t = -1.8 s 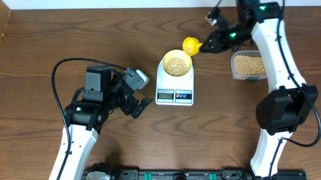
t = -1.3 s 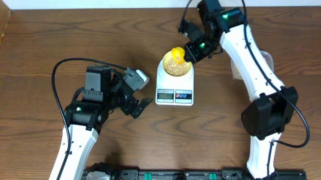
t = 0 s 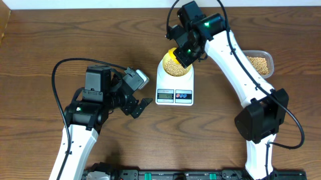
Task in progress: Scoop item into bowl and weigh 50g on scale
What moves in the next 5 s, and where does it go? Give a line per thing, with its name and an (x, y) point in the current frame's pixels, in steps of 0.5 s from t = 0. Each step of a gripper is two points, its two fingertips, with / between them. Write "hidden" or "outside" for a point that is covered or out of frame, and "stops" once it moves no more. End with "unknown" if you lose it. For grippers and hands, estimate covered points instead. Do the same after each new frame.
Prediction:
yellow measuring scoop: (177, 55) (181, 51) (186, 47) (195, 40) (242, 39) (246, 48) (250, 56) (236, 45) (217, 32) (194, 41) (181, 52)
robot's right gripper: (182, 60)/(182, 60) (187, 54)/(187, 54) (190, 50)/(190, 50) (202, 43)/(202, 43) (249, 45)/(249, 45) (259, 56)/(259, 56) (250, 58)/(250, 58) (254, 56)/(254, 56) (223, 35)/(223, 35) (186, 46)/(186, 46) (185, 58)/(185, 58)

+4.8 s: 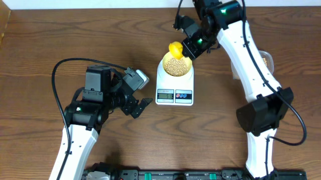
yellow measuring scoop: (180, 50) (182, 54) (181, 59) (181, 60) (181, 60) (179, 61) (179, 61) (179, 60) (180, 60) (182, 55) (185, 49)
robot's right gripper: (184, 54)/(184, 54) (187, 58)/(187, 58) (185, 62)/(185, 62) (186, 62)/(186, 62) (186, 63)/(186, 63) (184, 65)/(184, 65) (182, 65)/(182, 65) (181, 67)/(181, 67) (184, 64)/(184, 64) (186, 60)/(186, 60) (192, 52)/(192, 52)

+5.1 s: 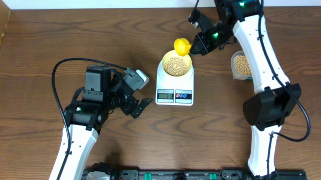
yellow measuring scoop: (186, 48) (186, 47) (179, 60) (179, 62) (179, 63) (178, 62) (181, 60) (197, 51) (213, 42) (233, 39) (261, 47)
robot's right gripper: (191, 52)/(191, 52) (191, 52)/(191, 52) (184, 64)/(184, 64) (183, 67)/(183, 67) (181, 67)/(181, 67) (178, 68)/(178, 68) (183, 65)/(183, 65) (189, 57)/(189, 57) (198, 54)/(198, 54) (251, 44)/(251, 44) (269, 53)/(269, 53)

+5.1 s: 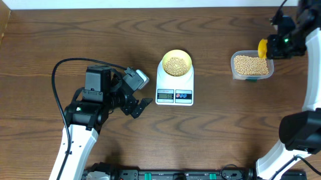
yellow measuring scoop: (266, 49) (264, 51) (262, 53) (267, 57) (263, 64) (262, 70) stops
robot's right gripper: (268, 56)/(268, 56) (257, 63)/(257, 63) (257, 57)/(257, 57) (269, 60)/(269, 60) (262, 66)/(262, 67) (259, 68)/(270, 81) (268, 70)/(286, 87) (287, 40)/(311, 55) (287, 33)/(312, 48) stops

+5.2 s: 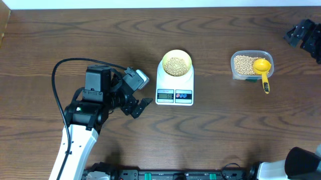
robot's right gripper: (286, 34)/(312, 48) (286, 34)/(312, 48) (286, 34)/(312, 48) (286, 31)/(315, 41) (274, 30)/(313, 29) (261, 61)/(297, 60) (244, 86)/(276, 83) (237, 98)/(266, 94) (240, 100)/(269, 99) stops

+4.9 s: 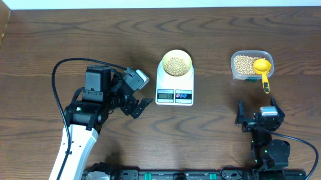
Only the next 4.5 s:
robot's left gripper: (134, 80)/(151, 100) (134, 80)/(151, 100) (134, 80)/(151, 100) (129, 78)/(148, 98) (102, 77)/(130, 89) (91, 91)/(120, 97) (88, 97)/(116, 100) (89, 100)/(117, 102) stops

